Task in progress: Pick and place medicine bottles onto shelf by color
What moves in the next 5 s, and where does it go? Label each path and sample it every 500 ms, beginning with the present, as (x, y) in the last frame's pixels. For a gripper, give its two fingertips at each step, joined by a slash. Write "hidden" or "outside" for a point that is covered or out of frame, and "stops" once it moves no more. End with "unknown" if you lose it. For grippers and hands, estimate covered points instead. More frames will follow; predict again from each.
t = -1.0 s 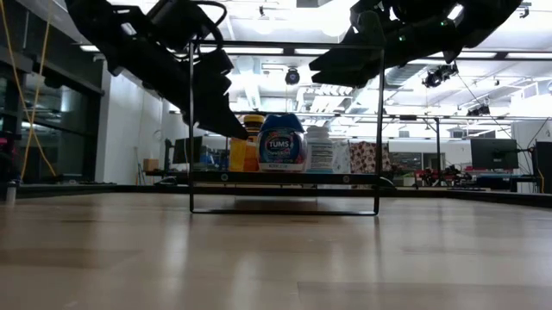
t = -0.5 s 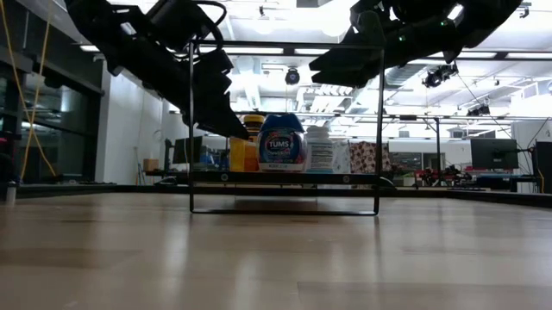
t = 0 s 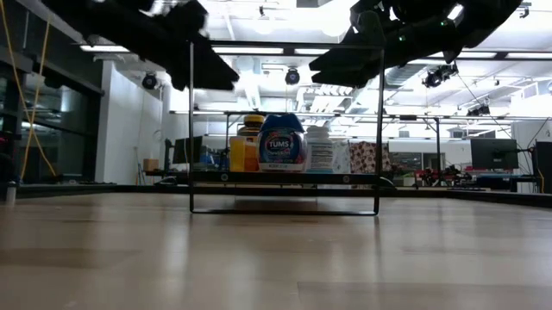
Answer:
robot's left gripper: (236, 90)/(242, 83) (194, 47)/(193, 35) (188, 49)/(185, 37) (187, 60)/(186, 49) (164, 61)/(164, 61) (137, 49)/(137, 49) (136, 66)/(136, 66) stops
robot's right gripper: (310, 67)/(312, 80) (310, 66)/(312, 80) (309, 63)/(312, 81) (308, 68)/(315, 85) (308, 68)/(316, 85) (308, 68)/(316, 86) (308, 66)/(315, 85) (356, 89)/(357, 90) (398, 94)/(398, 94) (418, 98)/(418, 98) (425, 95)/(425, 95)

